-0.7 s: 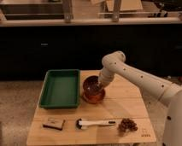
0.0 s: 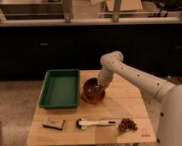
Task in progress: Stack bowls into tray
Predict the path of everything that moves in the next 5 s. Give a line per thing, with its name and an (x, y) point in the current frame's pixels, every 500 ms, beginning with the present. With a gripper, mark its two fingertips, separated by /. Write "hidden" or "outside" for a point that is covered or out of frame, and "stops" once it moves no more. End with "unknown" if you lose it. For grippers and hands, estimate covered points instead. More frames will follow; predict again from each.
dark brown glossy bowl: (93, 88) (94, 89) (94, 91) (95, 92) (95, 92) (95, 92) (94, 93) (93, 93) (94, 92) (94, 91) (91, 91)
orange-brown bowl: (94, 94) (94, 94) (94, 94) (94, 94) (94, 94) (94, 94) (93, 94) (92, 95) (93, 94) (92, 93) (90, 93)
robot's right gripper: (109, 88)/(92, 88) (108, 89)/(91, 89) (108, 88)/(91, 89) (109, 90)/(92, 90) (108, 92)/(92, 91) (106, 94)/(91, 93) (103, 95)/(92, 94) (99, 96)/(97, 96) (100, 95)/(99, 95) (102, 92)/(101, 92) (101, 88)/(100, 88)

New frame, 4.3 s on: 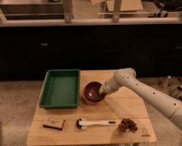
dark brown glossy bowl: (95, 92) (92, 91) (90, 90) (88, 89) (85, 88) (83, 88) (80, 87) (78, 86) (76, 85) (73, 84) (71, 84)
orange-brown bowl: (93, 94) (91, 93) (89, 92) (86, 91) (84, 90) (81, 90) (79, 89) (77, 88) (74, 87) (72, 86) (70, 85)
robot's right gripper: (101, 93)/(100, 93) (102, 89)/(101, 89) (101, 86)/(99, 86) (95, 84)/(94, 84) (90, 83)/(89, 83) (87, 83)/(86, 83) (84, 83)/(83, 84) (82, 84)/(81, 84) (80, 84)/(79, 84) (79, 83)/(78, 84) (78, 83)/(77, 83)

